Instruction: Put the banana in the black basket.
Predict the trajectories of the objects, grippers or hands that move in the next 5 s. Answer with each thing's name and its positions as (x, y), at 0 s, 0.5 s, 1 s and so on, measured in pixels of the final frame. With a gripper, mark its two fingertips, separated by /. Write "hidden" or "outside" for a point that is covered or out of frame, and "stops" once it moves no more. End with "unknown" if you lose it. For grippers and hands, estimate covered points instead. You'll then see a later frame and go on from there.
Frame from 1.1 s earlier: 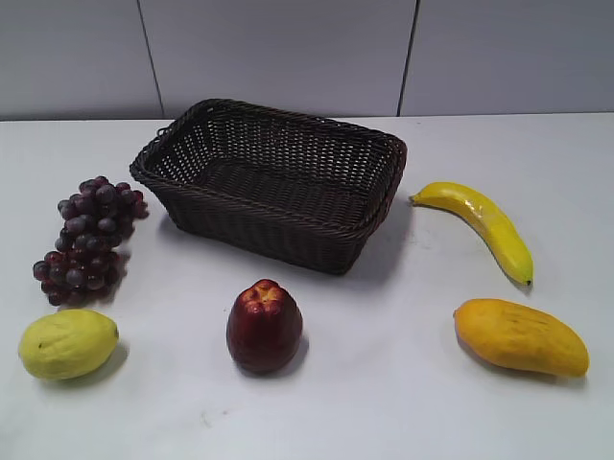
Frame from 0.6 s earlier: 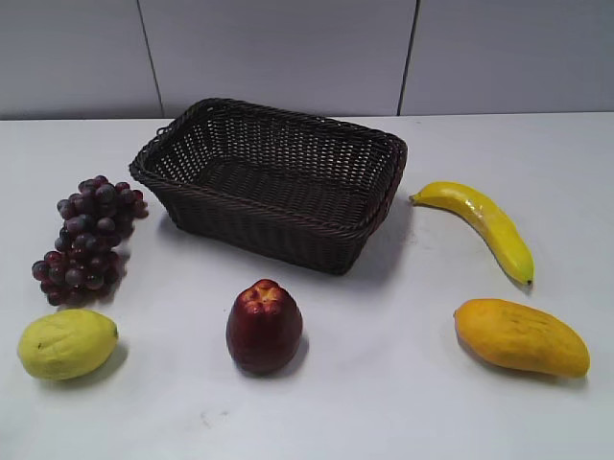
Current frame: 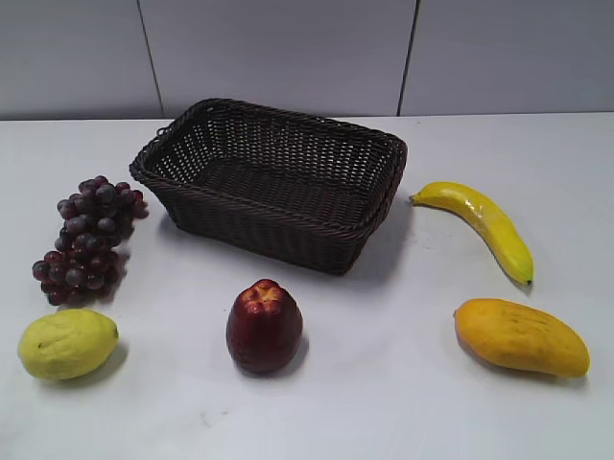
yellow banana: (484, 219) (484, 219) (484, 219) (484, 219) (484, 219) (485, 210) (487, 184) (433, 48) (301, 95) (294, 148) (289, 188)
robot's right gripper: outside outside outside (497, 189)/(551, 176) (467, 208)/(512, 193) (465, 223)/(493, 215) (476, 192)/(502, 184) (420, 50)/(447, 42) (290, 107)/(314, 94) (288, 167)/(308, 152) (296, 157)/(327, 133)

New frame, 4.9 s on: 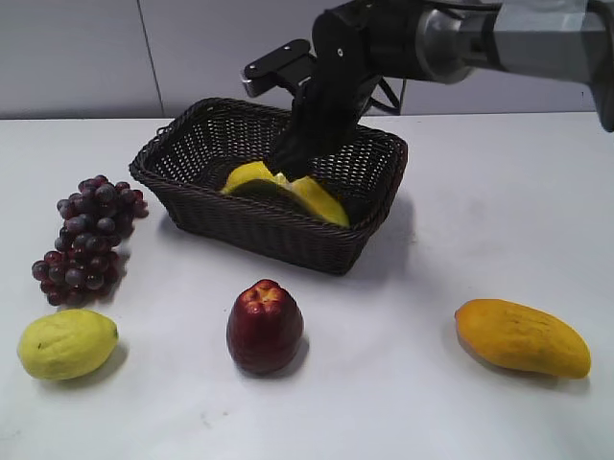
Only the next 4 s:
robot's right gripper: (290, 172)/(320, 149) (375, 78)/(417, 59) (558, 71)/(611, 63) (602, 84)/outside outside outside stops

